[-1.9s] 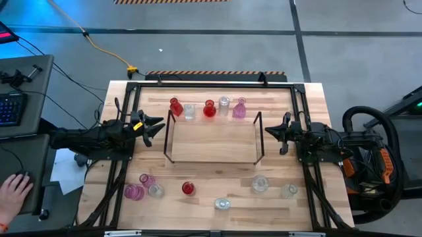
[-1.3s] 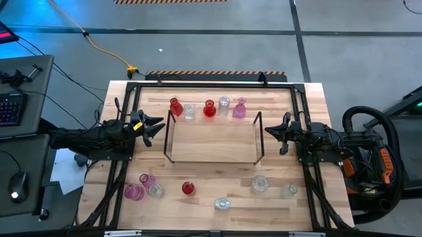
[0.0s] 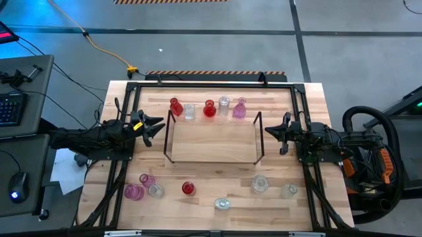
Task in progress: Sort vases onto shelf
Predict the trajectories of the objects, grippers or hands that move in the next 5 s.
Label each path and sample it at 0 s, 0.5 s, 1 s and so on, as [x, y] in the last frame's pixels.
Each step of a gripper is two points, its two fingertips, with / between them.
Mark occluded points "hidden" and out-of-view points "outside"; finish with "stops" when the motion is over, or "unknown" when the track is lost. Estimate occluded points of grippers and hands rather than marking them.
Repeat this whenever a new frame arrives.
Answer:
robot's right gripper: [265, 129]/[265, 129] [265, 129]/[265, 129] [265, 129]/[265, 129] [265, 129]/[265, 129] [265, 129]/[265, 129] [265, 129]/[265, 129] [265, 129]/[265, 129] [265, 129]/[265, 129] [265, 129]/[265, 129] [270, 114]/[270, 114] [232, 95]/[232, 95]

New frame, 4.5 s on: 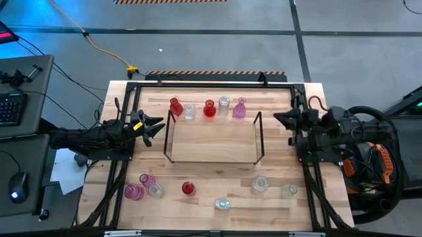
pink glass vase: [240, 109] [240, 109] [240, 109] [240, 109] [240, 109] [240, 109] [240, 108] [240, 108] [239, 108] [238, 112] [235, 120]
robot's right gripper: [270, 114]/[270, 114] [232, 95]/[232, 95] [234, 99]/[236, 92] [240, 105]/[242, 98] [238, 109]/[240, 101] [239, 106]/[241, 99] [239, 108]/[242, 101] [240, 107]/[242, 102] [242, 105]/[242, 104] [244, 107]/[244, 106] [239, 107]/[239, 107]

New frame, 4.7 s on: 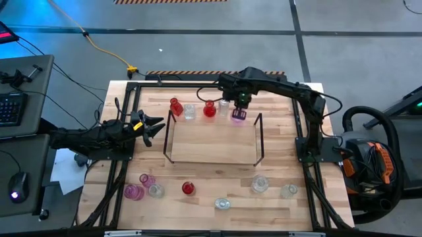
pink glass vase: [237, 115] [234, 123] [241, 120] [248, 118] [249, 120] [247, 124] [246, 128] stops
robot's right gripper: [241, 104]/[241, 104] [237, 116]/[237, 116] [236, 120]/[236, 120] [251, 110]/[251, 110] [260, 117]/[260, 116] [251, 120]/[251, 120] [249, 124]/[249, 122] [247, 125]/[248, 122] [245, 122]/[246, 118] [216, 115]/[217, 111] [223, 104]/[223, 101]

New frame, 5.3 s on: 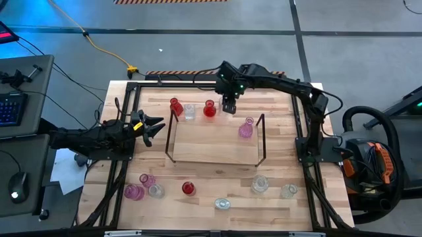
clear glass vase: [224, 106] [224, 106] [224, 106] [224, 106] [225, 106] [225, 107] [224, 113] [223, 124] [222, 127] [218, 127] [213, 129]
robot's right gripper: [222, 105]/[223, 98] [223, 106]/[224, 99] [223, 108]/[224, 101] [225, 104]/[225, 102] [227, 103]/[227, 102] [227, 101]/[227, 101] [227, 110]/[227, 110] [228, 121]/[228, 121] [227, 124]/[227, 124] [222, 124]/[222, 124] [212, 127]/[212, 126]

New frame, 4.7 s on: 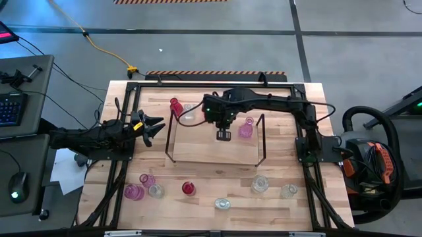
robot's left gripper: [164, 119]/[165, 124] [164, 119]/[165, 124] [164, 119]/[165, 124] [164, 119]/[165, 125] [164, 119]/[165, 125] [164, 119]/[165, 124] [164, 119]/[165, 124] [164, 119]/[165, 124] [163, 117]/[165, 122] [151, 103]/[153, 107] [149, 81]/[155, 85]
robot's right gripper: [218, 126]/[218, 126] [212, 126]/[212, 126] [209, 128]/[209, 124] [207, 127]/[206, 122] [212, 113]/[213, 110] [212, 98]/[213, 96] [209, 93]/[209, 91] [208, 88]/[209, 86] [205, 94]/[205, 93] [203, 99]/[203, 98] [204, 99]/[204, 98]

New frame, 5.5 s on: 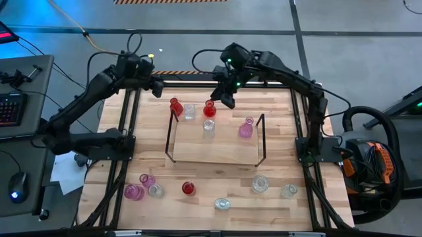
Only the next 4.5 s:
robot's left gripper: [164, 81]/[168, 84] [164, 89]/[167, 93] [169, 95]/[173, 97] [170, 95]/[174, 97] [169, 99]/[173, 101] [171, 99]/[175, 102] stops
robot's right gripper: [212, 100]/[212, 98] [225, 98]/[225, 96] [244, 88]/[245, 85] [253, 86]/[253, 83] stops

